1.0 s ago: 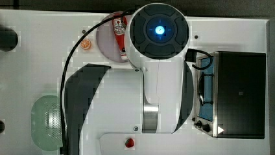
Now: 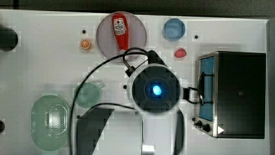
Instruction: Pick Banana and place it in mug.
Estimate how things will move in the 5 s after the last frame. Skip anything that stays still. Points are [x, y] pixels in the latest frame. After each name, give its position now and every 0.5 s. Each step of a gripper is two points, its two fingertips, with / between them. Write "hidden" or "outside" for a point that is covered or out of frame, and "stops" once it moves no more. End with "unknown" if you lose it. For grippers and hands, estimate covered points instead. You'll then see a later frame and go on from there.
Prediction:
yellow peeled banana: hidden hidden [143, 98] hidden hidden hidden hidden hidden hidden hidden [92, 95]
gripper: [152, 100]/[135, 79] [153, 104]/[138, 92] [154, 99]/[139, 90] [148, 101]/[135, 94] [147, 94]/[141, 90] [149, 93]/[141, 89] [149, 83]/[138, 78] [106, 96]/[96, 94] [89, 107]/[79, 105] [83, 103]/[74, 101] [91, 104]/[77, 97]

